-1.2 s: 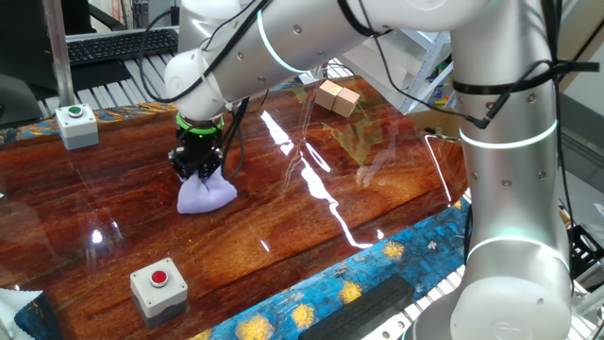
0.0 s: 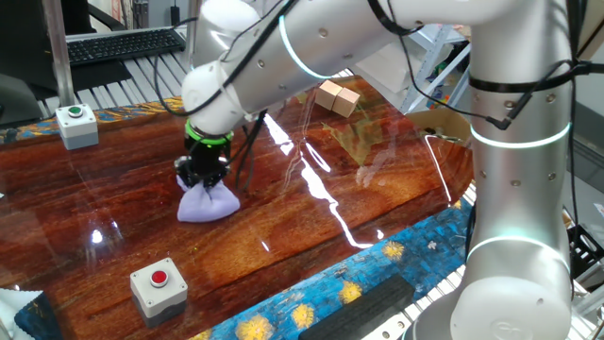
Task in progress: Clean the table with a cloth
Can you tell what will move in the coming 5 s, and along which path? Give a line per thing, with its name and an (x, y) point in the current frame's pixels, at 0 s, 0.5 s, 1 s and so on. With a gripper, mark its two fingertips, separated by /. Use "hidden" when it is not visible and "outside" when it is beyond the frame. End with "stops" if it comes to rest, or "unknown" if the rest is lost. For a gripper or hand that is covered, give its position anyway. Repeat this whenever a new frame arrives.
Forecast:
lavender cloth: (207, 199) (198, 188) (190, 176) (188, 170) (193, 166) (204, 164) (215, 166) (225, 169) (236, 175) (242, 179) (247, 181)
gripper: (195, 193)/(197, 193) (185, 182)/(187, 182) (180, 170)/(183, 170) (182, 162)/(185, 162) (185, 157)/(188, 157) (197, 158)/(200, 157) (211, 164)/(213, 163) (219, 165)/(222, 164) (229, 172)/(231, 171) (236, 174)/(238, 174) (238, 176)/(240, 176)

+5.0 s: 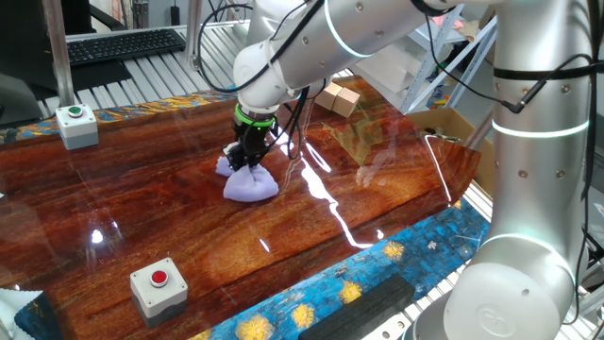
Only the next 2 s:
gripper: (238, 177)/(241, 176) (238, 177)/(240, 176) (232, 177)/(243, 176) (225, 177)/(252, 173) (223, 174)/(256, 168)

